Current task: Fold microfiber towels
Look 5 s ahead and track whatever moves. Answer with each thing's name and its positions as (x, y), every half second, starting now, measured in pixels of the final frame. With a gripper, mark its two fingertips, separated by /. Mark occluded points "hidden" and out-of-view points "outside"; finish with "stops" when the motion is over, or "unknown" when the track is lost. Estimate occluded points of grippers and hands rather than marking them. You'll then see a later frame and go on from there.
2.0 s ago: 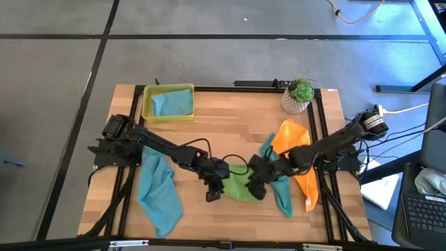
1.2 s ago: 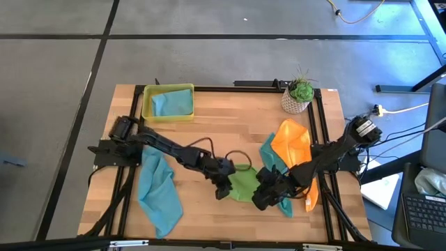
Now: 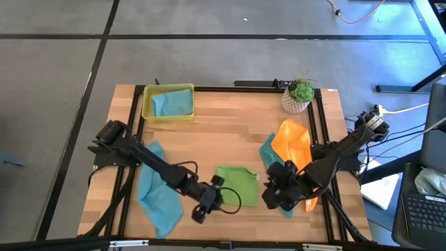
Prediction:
green microfiber towel: (236, 186) (238, 183) (241, 181) (243, 180) (241, 178) (226, 166) (200, 140) (174, 114) (171, 107) (171, 104) (170, 102)
robot's left gripper: (224, 202)/(221, 208) (225, 196)/(221, 204) (229, 186)/(227, 195) (230, 186)/(227, 194) (227, 187)/(227, 192) (212, 164)/(212, 164) (188, 117)/(188, 117) (166, 102)/(166, 102) (166, 96)/(166, 96) (164, 93)/(164, 93) (162, 93)/(166, 94)
robot's right gripper: (264, 184)/(268, 179) (267, 190)/(271, 185) (269, 193)/(273, 188) (270, 192)/(274, 187) (275, 191)/(278, 185) (289, 148)/(293, 143) (284, 128)/(287, 123) (281, 113)/(285, 109) (278, 112)/(282, 107) (278, 113)/(281, 108) (274, 115)/(278, 111)

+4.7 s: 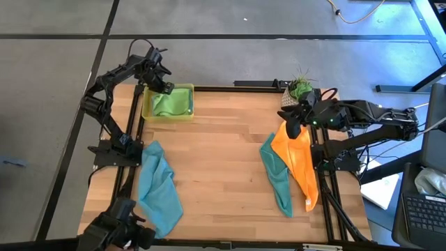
light blue microfiber towel: (159, 190) (159, 190) (159, 190) (159, 190) (159, 190) (159, 190) (159, 190) (159, 190) (163, 189) (180, 182) (208, 169)
robot's left gripper: (163, 93)/(164, 94) (162, 90)/(166, 92) (162, 94)/(167, 98) (160, 110)/(163, 114) (151, 140)/(153, 144) (162, 149)/(160, 155) (161, 155)/(159, 162) (164, 156)/(161, 163) (162, 160)/(160, 164) (198, 153)/(198, 153) (237, 149)/(236, 150)
robot's right gripper: (277, 113)/(281, 109) (273, 117)/(277, 112) (272, 116)/(275, 112) (264, 132)/(268, 126) (229, 133)/(231, 129) (231, 137)/(233, 132) (231, 136)/(233, 131) (231, 136)/(234, 132) (234, 138)/(236, 134) (259, 145)/(263, 140) (263, 143)/(267, 138)

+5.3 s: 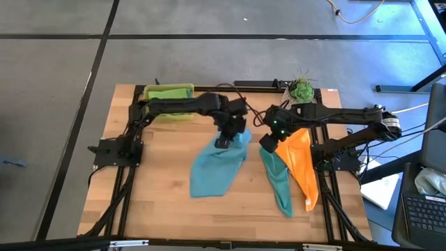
light blue microfiber towel: (218, 165) (219, 163) (219, 163) (219, 163) (219, 163) (220, 163) (229, 165) (241, 168) stops
robot's left gripper: (234, 138)/(233, 141) (213, 134)/(212, 138) (202, 131)/(202, 135) (201, 120)/(201, 124) (199, 119)/(200, 123) (200, 118)/(201, 122) (200, 119)/(201, 123) (203, 122)/(204, 126) (199, 154)/(198, 157) (204, 167)/(203, 170) (205, 151)/(204, 154)
robot's right gripper: (263, 145)/(268, 141) (251, 149)/(256, 146) (250, 134)/(257, 133) (243, 137)/(250, 136) (239, 135)/(244, 133) (243, 147)/(249, 145) (265, 157)/(266, 156) (280, 171)/(285, 167) (287, 174)/(290, 171) (285, 155)/(289, 153) (278, 155)/(287, 156)

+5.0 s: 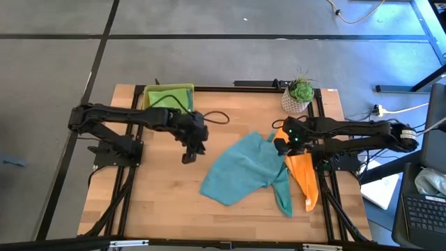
robot's left gripper: (205, 151)/(204, 154) (203, 142)/(202, 145) (204, 135)/(204, 138) (204, 131)/(204, 134) (205, 131)/(205, 134) (220, 121)/(219, 124) (239, 117)/(236, 121) (243, 124)/(238, 127) (243, 116)/(238, 119) (246, 139)/(239, 143) (255, 144)/(249, 148)
robot's right gripper: (278, 155)/(287, 156) (277, 151)/(285, 152) (274, 144)/(278, 146) (280, 150)/(284, 151) (281, 149)/(284, 149) (267, 143)/(268, 143) (260, 145)/(260, 145) (245, 133)/(245, 133) (249, 147)/(248, 147) (247, 143)/(247, 142) (249, 149)/(249, 148)

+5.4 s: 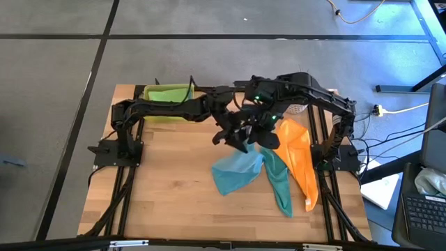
light blue microfiber towel: (238, 169) (238, 169) (238, 169) (238, 170) (238, 172) (241, 174) (248, 172) (244, 162) (242, 158) (235, 152) (236, 156)
robot's left gripper: (252, 150)/(246, 153) (245, 134)/(243, 135) (243, 137)/(241, 137) (254, 147)/(248, 150) (248, 154)/(244, 156) (244, 149)/(244, 149) (242, 158)/(242, 158) (245, 160)/(243, 162) (234, 128)/(234, 128) (230, 118)/(228, 121) (236, 132)/(231, 136)
robot's right gripper: (248, 145)/(248, 144) (252, 149)/(252, 149) (252, 148)/(252, 147) (250, 149)/(250, 149) (253, 152)/(253, 151) (259, 153)/(259, 152) (263, 148)/(263, 148) (253, 140)/(253, 140) (251, 138)/(250, 138) (242, 128)/(242, 127) (243, 130)/(243, 130)

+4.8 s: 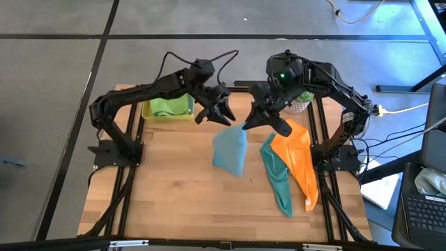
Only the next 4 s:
light blue microfiber towel: (231, 149) (235, 157) (234, 151) (242, 147) (245, 144) (230, 123) (217, 129) (211, 154) (213, 162)
robot's left gripper: (234, 121)/(230, 126) (232, 137)/(227, 140) (230, 148)/(224, 150) (243, 139)/(241, 145) (244, 138)/(244, 140) (218, 105)/(218, 105) (207, 135)/(207, 135) (209, 167)/(210, 168) (204, 179)/(205, 182)
robot's right gripper: (243, 130)/(243, 129) (244, 128)/(244, 127) (247, 121)/(247, 121) (247, 118)/(246, 118) (249, 118)/(249, 118) (250, 94)/(250, 93) (239, 127)/(238, 127) (247, 172)/(247, 171) (245, 179)/(245, 179)

